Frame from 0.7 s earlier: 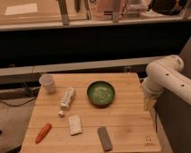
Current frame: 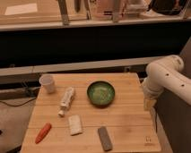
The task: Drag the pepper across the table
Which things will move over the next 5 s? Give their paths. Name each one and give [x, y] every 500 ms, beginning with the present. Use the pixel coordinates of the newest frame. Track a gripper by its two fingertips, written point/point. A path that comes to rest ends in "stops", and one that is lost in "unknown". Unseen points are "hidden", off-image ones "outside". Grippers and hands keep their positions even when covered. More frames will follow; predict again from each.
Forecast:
robot's right gripper: [146, 111]/[140, 90] [146, 111]/[140, 90] [146, 111]/[140, 90] [146, 111]/[140, 90] [146, 111]/[140, 90] [135, 111]/[127, 90] [127, 112]/[118, 91] [120, 112]/[108, 93] [109, 112]/[96, 95] [103, 113]/[88, 97] [100, 114]/[84, 99]

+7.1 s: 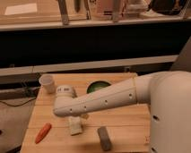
robot's right gripper: [88, 118]/[70, 108] [84, 118]/[70, 111] [79, 116]/[75, 114] [76, 116]/[73, 115] [79, 118]/[67, 113] [79, 116]/[73, 114] [76, 115]/[74, 115] [77, 116]/[71, 114] [81, 117]/[64, 109] [78, 119]/[59, 110] [72, 122]/[52, 113]

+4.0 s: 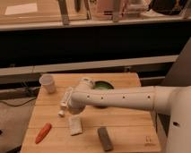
robot's right gripper: [81, 117]/[64, 109] [78, 119]/[59, 110] [72, 122]/[52, 113] [67, 124]/[47, 115] [63, 126]/[44, 116] [61, 128]/[44, 116] [57, 131]/[42, 118] [60, 131]/[47, 116] [57, 133]/[45, 118] [51, 134]/[42, 123] [48, 130]/[46, 126]

